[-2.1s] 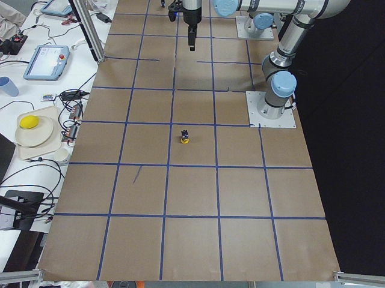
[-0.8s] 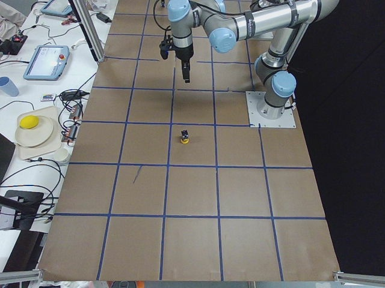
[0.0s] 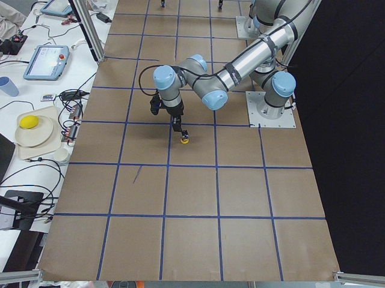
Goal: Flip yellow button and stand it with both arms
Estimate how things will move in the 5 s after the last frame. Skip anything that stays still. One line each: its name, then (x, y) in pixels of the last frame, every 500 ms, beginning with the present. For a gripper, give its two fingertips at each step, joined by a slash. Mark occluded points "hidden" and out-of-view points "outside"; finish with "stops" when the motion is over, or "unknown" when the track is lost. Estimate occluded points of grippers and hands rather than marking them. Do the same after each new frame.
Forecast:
yellow push button with black body: (185, 137) (185, 137) (185, 137) (185, 137) (185, 137) (185, 137) (184, 136) (180, 134) (177, 132) hidden hidden
robot's left gripper: (181, 132)/(182, 116) (183, 142)/(184, 127) (186, 145)/(186, 131) (186, 144)/(186, 131) (185, 142)/(185, 130) (185, 142)/(185, 130) (187, 141)/(186, 130) (186, 140)/(186, 133) (180, 135)/(180, 129) (177, 96)/(178, 89) (182, 42)/(183, 34)

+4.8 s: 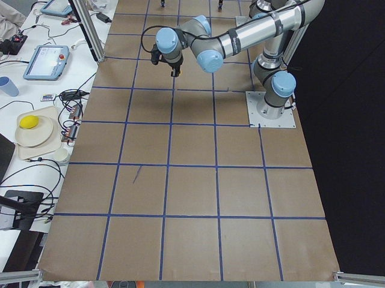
robot's left gripper: (179, 64)/(181, 56) (183, 17)/(184, 8) outside outside outside outside outside outside outside (188, 14)/outside (184, 37)/(184, 19)

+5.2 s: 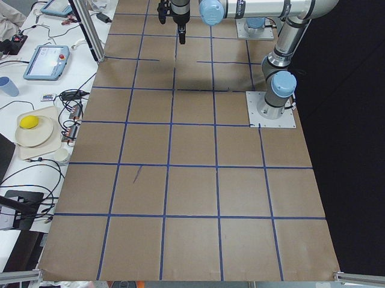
robot's left gripper: (182, 44)/(181, 29) (178, 50)/(177, 38) (177, 46)/(176, 35) (175, 50)/(173, 38) (178, 51)/(176, 40) stops
robot's right gripper: outside outside outside outside outside outside outside outside (184, 0)/outside (182, 1)/outside outside

